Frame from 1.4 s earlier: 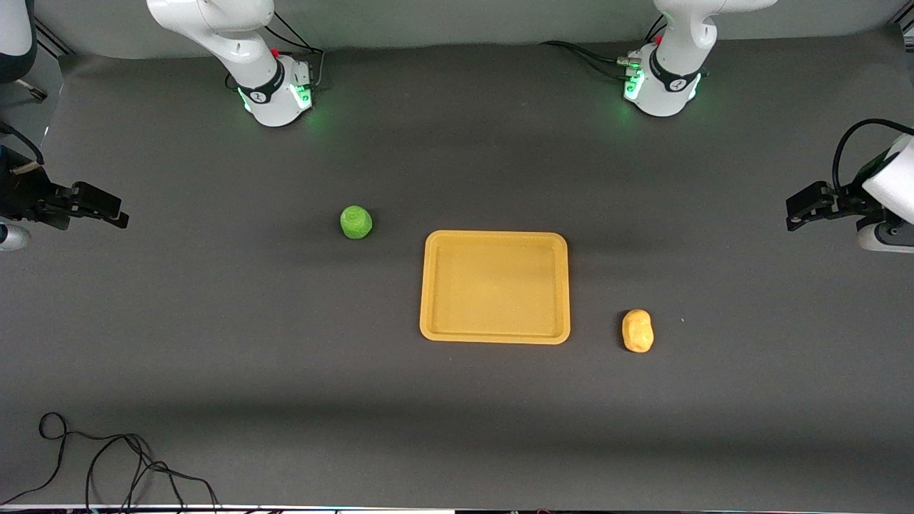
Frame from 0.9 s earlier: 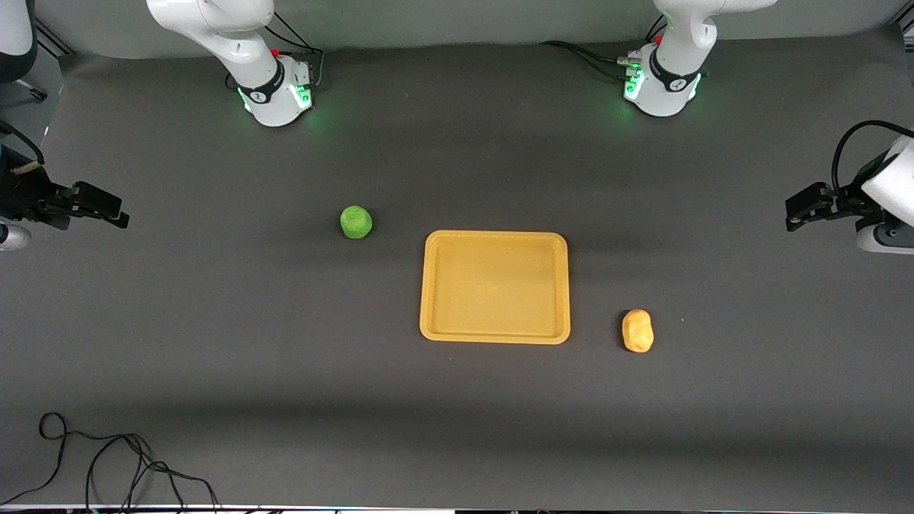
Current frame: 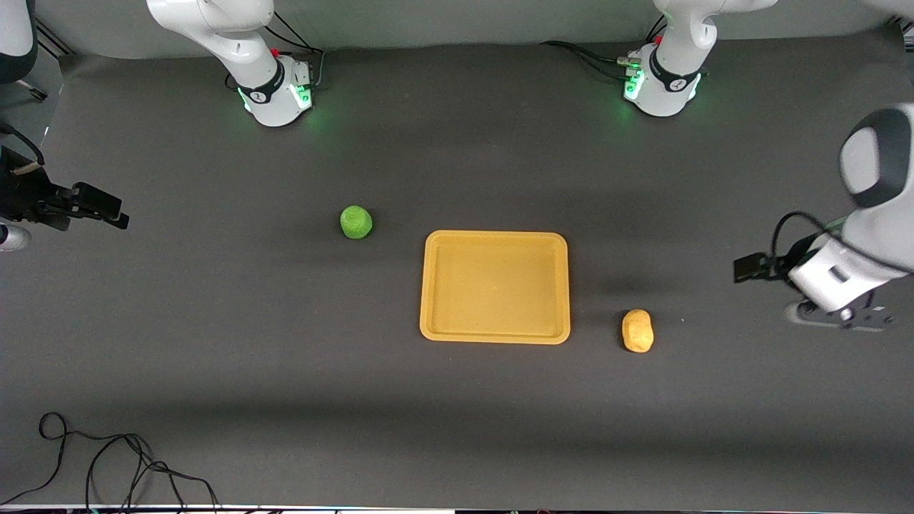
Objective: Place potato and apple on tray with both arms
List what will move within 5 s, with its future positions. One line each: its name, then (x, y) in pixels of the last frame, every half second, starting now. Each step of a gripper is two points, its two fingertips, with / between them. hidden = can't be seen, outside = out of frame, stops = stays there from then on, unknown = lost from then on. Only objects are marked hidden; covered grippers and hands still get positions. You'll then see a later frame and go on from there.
green apple: (356, 221) (356, 221) (356, 221) (356, 221) (356, 221) (356, 221) (356, 221) (356, 223) (358, 227) (337, 210) (349, 198)
yellow potato: (637, 330) (637, 330) (632, 330) (593, 319) hidden hidden (540, 294) stops
robot's left gripper: (739, 277)/(793, 282) (632, 332)/(674, 338) (614, 329)/(647, 334) (584, 334)/(609, 333) (520, 295)/(544, 293) (525, 293)/(556, 290) (529, 297)/(568, 292) (652, 277)/(706, 272) (756, 235)/(818, 241) (765, 233)/(824, 239) (780, 233)/(838, 240)
robot's right gripper: (71, 225)/(125, 224) (73, 227)/(127, 226) (109, 222)/(162, 218) (258, 172)/(308, 174) (272, 139)/(319, 140) (296, 168)/(336, 168) (327, 199)/(364, 198) (337, 216)/(371, 217) (345, 226)/(371, 227) (325, 212)/(356, 214) (321, 188)/(358, 190)

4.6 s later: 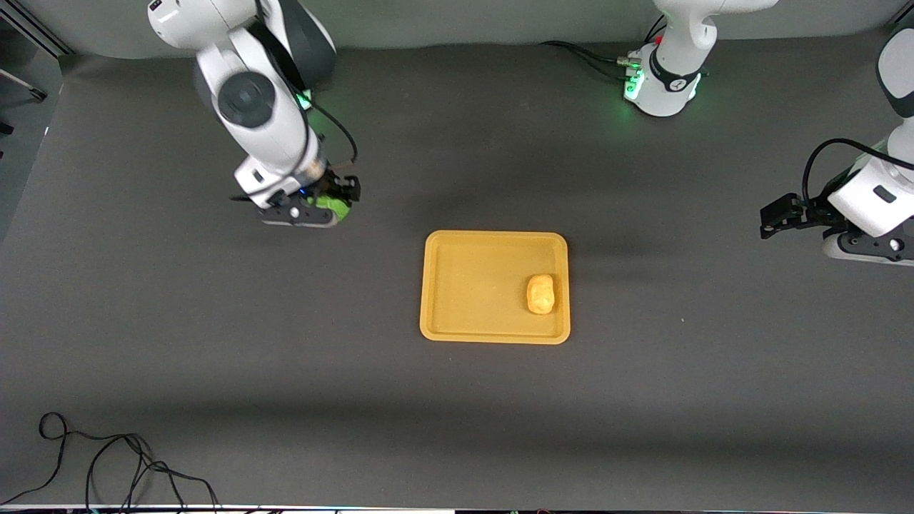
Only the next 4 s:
green apple: (331, 206) (361, 198) (478, 217) (492, 262) (487, 285) stops
robot's left gripper: (765, 234)/(823, 239) (780, 233)/(839, 240) (784, 228)/(844, 235) (781, 228)/(841, 235) (777, 229)/(836, 237) (776, 229)/(835, 237) (776, 229)/(835, 237) (777, 232)/(837, 238) (772, 231)/(830, 234)
robot's right gripper: (315, 200)/(347, 202) (346, 193)/(384, 195) (467, 208)/(502, 213) (479, 263)/(507, 269) (472, 282)/(499, 288) (467, 277)/(505, 286) (429, 216)/(477, 227) (253, 208)/(309, 216) (112, 209)/(165, 212)

